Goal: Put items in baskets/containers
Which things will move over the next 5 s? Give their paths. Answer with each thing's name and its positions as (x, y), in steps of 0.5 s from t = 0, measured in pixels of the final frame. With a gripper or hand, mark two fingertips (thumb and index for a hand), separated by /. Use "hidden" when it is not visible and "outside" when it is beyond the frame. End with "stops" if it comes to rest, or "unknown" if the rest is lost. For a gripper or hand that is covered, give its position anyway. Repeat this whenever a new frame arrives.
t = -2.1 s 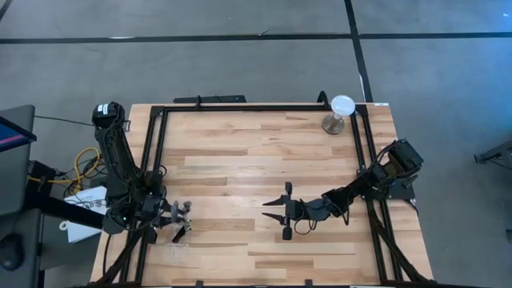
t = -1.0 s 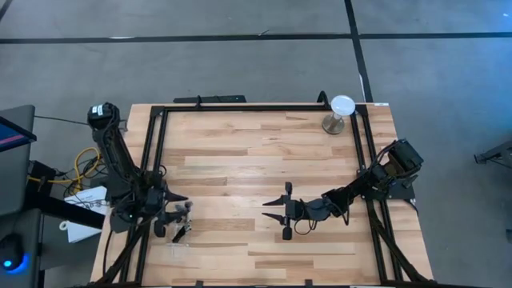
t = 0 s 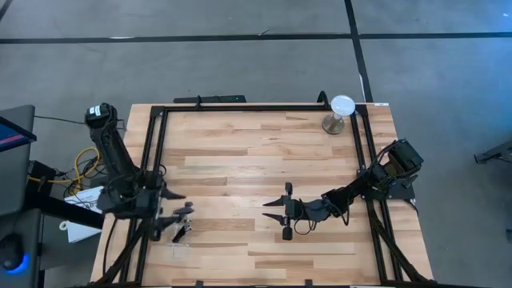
robot's left gripper: (186, 198)/(185, 216) (179, 211)/(178, 225) (193, 193)/(195, 202) (219, 183)/(220, 189) (219, 187)/(219, 191) (219, 182)/(218, 182) (224, 175)/(224, 175) (208, 175)/(208, 175) (202, 176)/(202, 176) (197, 175)/(197, 175) (195, 177)/(195, 177)
robot's right gripper: (262, 213)/(263, 206) (263, 213)/(263, 206) (263, 213)/(263, 206) (263, 213)/(263, 206) (263, 213)/(263, 206) (260, 199)/(260, 195) (264, 169)/(264, 169) (294, 170)/(294, 170) (309, 166)/(309, 166) (315, 165)/(315, 165) (322, 172)/(322, 172)

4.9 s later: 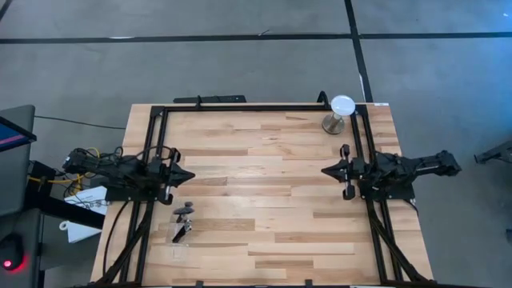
robot's left gripper: (195, 175)/(195, 176) (196, 173)/(196, 173) (197, 165)/(197, 165) stops

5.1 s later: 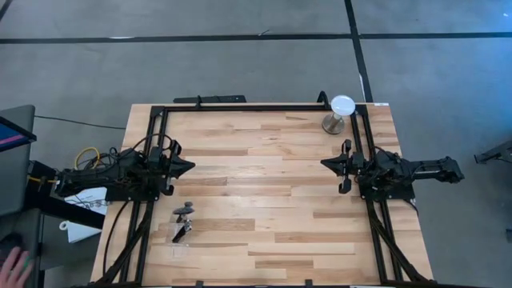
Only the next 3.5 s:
hand on the left: (0, 261)/(18, 248) (1, 249)/(20, 242) (1, 245)/(19, 238) stops
robot's left gripper: (196, 165)/(196, 165) (195, 165)/(195, 165) (201, 168)/(201, 168) (205, 170)/(205, 170) stops

